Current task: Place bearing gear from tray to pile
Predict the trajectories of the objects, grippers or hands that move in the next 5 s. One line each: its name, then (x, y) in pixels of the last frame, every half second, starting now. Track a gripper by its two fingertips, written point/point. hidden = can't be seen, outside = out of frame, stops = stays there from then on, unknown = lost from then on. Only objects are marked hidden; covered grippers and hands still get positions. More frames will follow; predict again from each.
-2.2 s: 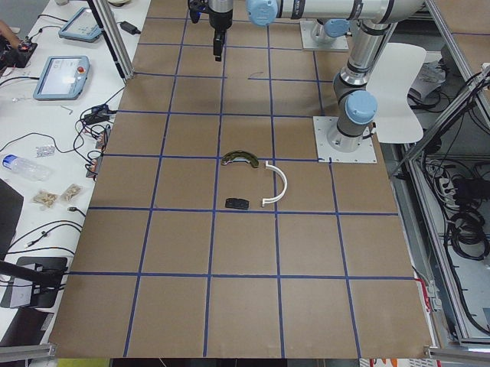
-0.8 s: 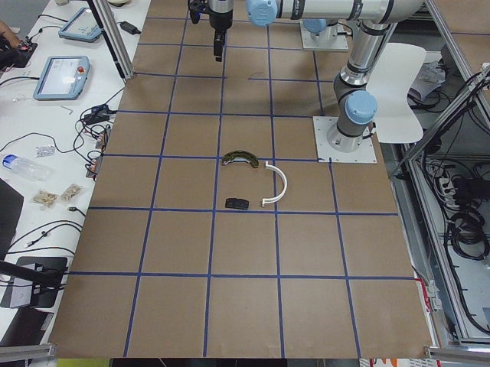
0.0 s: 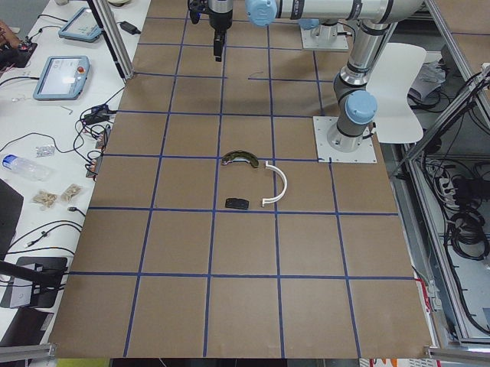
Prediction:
small black bearing gear: hidden hidden hidden hidden hidden hidden (207, 32) (218, 52) (229, 74) (237, 87) (237, 87)
robot's right gripper: outside outside outside outside outside outside (209, 30)/(209, 28) (223, 70)/(223, 67) (238, 85)/(238, 82) (221, 60)/(221, 51) (213, 13)/(211, 3)

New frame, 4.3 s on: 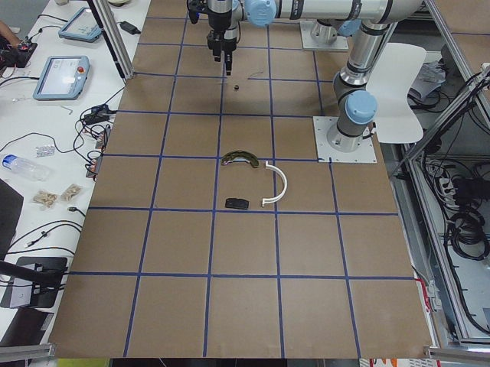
small black bearing gear: (237, 87) (237, 87) (237, 87) (237, 87) (237, 87) (236, 87) (236, 86) (235, 91) (232, 107) (229, 123) (235, 152)
robot's left gripper: (218, 62)/(221, 45) (218, 57)/(220, 41) (229, 65)/(231, 50) (238, 85)/(239, 72) (238, 91)/(239, 78) (238, 92)/(238, 80) (238, 90)/(238, 85) (233, 84)/(233, 80) (226, 83)/(226, 79) (228, 118)/(229, 113) (237, 168)/(238, 164)
robot's right gripper: (230, 76)/(230, 69) (213, 32)/(211, 22) outside outside outside outside outside outside outside outside outside

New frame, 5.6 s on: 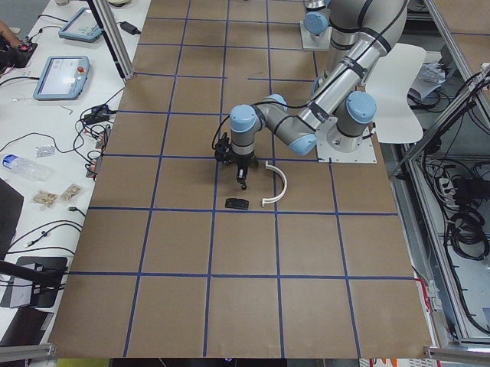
robot's left gripper: (243, 182)/(244, 177) (236, 175)/(241, 157) (224, 126)/(228, 109) (226, 114)/(229, 98) (235, 103)/(234, 89) (237, 90)/(236, 78) (240, 91)/(239, 79) (232, 86)/(231, 74) (229, 88)/(229, 77) (230, 87)/(230, 80) (228, 82)/(228, 79)
robot's right gripper: outside (216, 29)/(213, 27) (225, 66)/(224, 63) (235, 80)/(234, 77) (222, 63)/(221, 53) (209, 32)/(210, 22) (211, 17)/(213, 6) (221, 6)/outside outside stops

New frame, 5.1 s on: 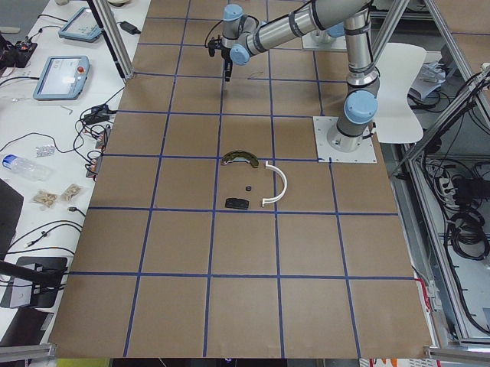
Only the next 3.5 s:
small black bearing gear: (227, 80) (232, 96) (236, 117) (241, 141) (245, 165) (247, 176) stops
robot's left gripper: (228, 81)/(228, 79) (232, 90)/(232, 87) (238, 140)/(240, 136) (245, 174)/(246, 170) (244, 178)/(246, 170) (231, 152)/(234, 135) (231, 74)/(233, 59) (231, 62)/(232, 48)

